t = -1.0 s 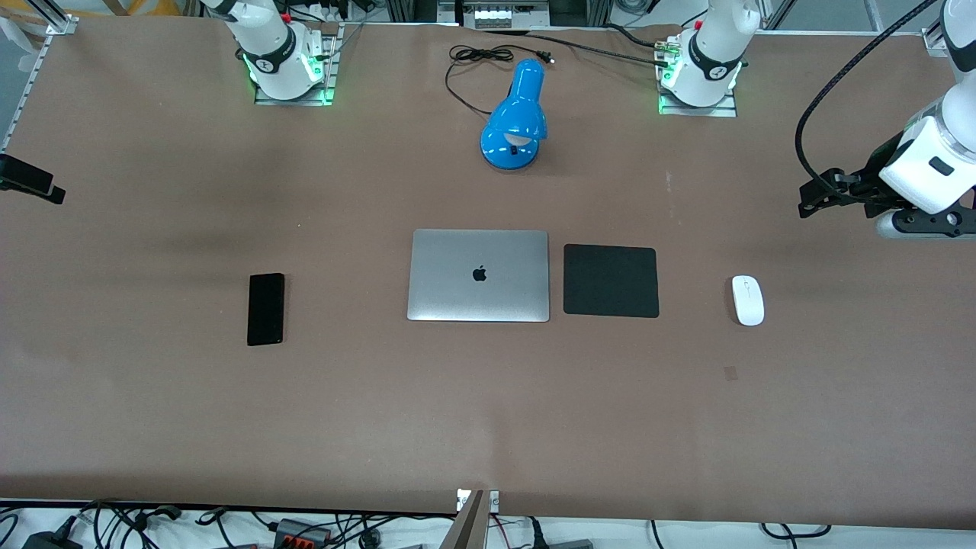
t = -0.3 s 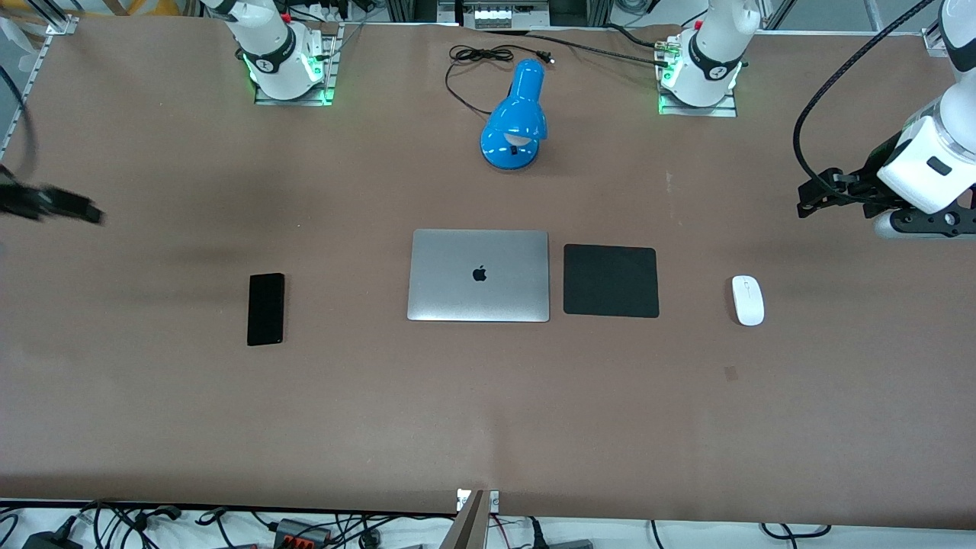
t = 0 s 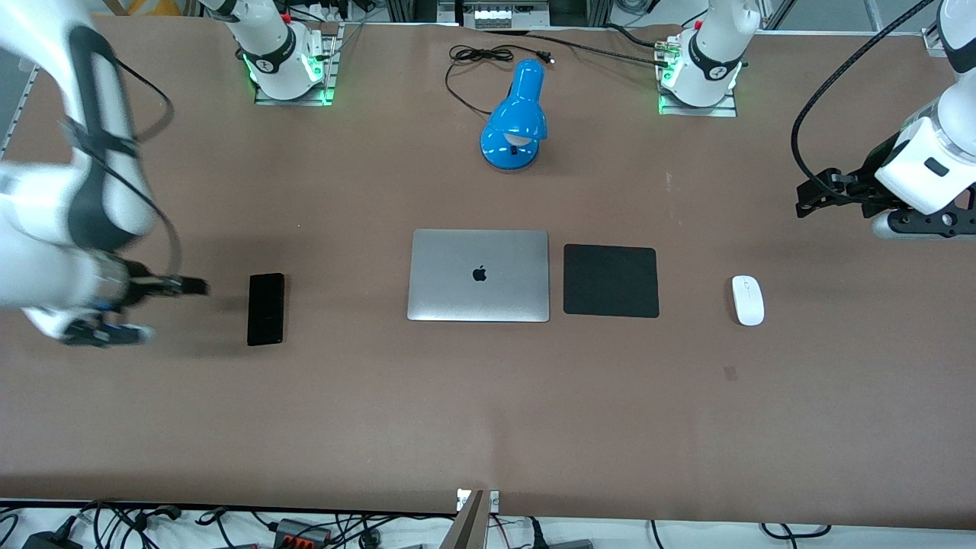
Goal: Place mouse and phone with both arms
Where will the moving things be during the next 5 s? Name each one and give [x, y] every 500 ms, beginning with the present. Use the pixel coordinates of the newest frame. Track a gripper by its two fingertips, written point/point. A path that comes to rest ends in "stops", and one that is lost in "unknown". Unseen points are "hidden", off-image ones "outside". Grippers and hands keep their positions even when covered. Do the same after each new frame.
black phone: [265, 308] [265, 308] [265, 308] [265, 308] [266, 308] [276, 313] [336, 310] [352, 305] [354, 305] stops
white mouse: [747, 299] [747, 299] [747, 299] [747, 299] [747, 299] [747, 299] [752, 308] [682, 288] [630, 281] [618, 278] [616, 278]
robot's left gripper: [800, 212]/[860, 212] [783, 225]/[837, 223] [763, 294]/[808, 294] [735, 304]/[776, 306] [729, 302]/[768, 304] [731, 302]/[760, 304] [738, 312]/[765, 314] [669, 287]/[697, 292] [615, 285]/[640, 288] [603, 280]/[628, 281] [600, 283]/[638, 285]
robot's right gripper: [160, 290]/[205, 290] [226, 306]/[267, 303] [238, 302]/[277, 299] [249, 302]/[288, 299] [248, 303]/[286, 300] [253, 306]/[284, 303] [326, 304]/[358, 303] [338, 300]/[369, 299] [340, 298]/[371, 299] [340, 300]/[378, 301] [246, 327]/[288, 338]

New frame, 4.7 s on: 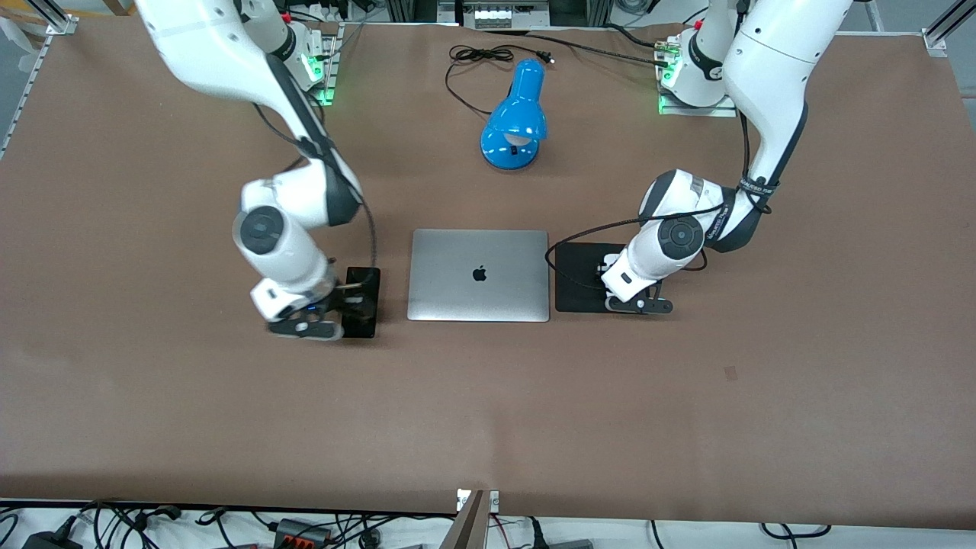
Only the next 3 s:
robot's left gripper: [603, 280]/[629, 281] [612, 284]/[654, 286] [692, 278]/[746, 278] [779, 255]/[842, 252] [790, 244]/[850, 239] [782, 210]/[842, 211] [791, 197]/[852, 198]
robot's right gripper: [326, 315]/[366, 318] [169, 306]/[211, 323] [85, 234]/[134, 249] [56, 198]/[113, 207] [43, 207]/[100, 213] [62, 215]/[117, 219] [58, 215]/[113, 220]

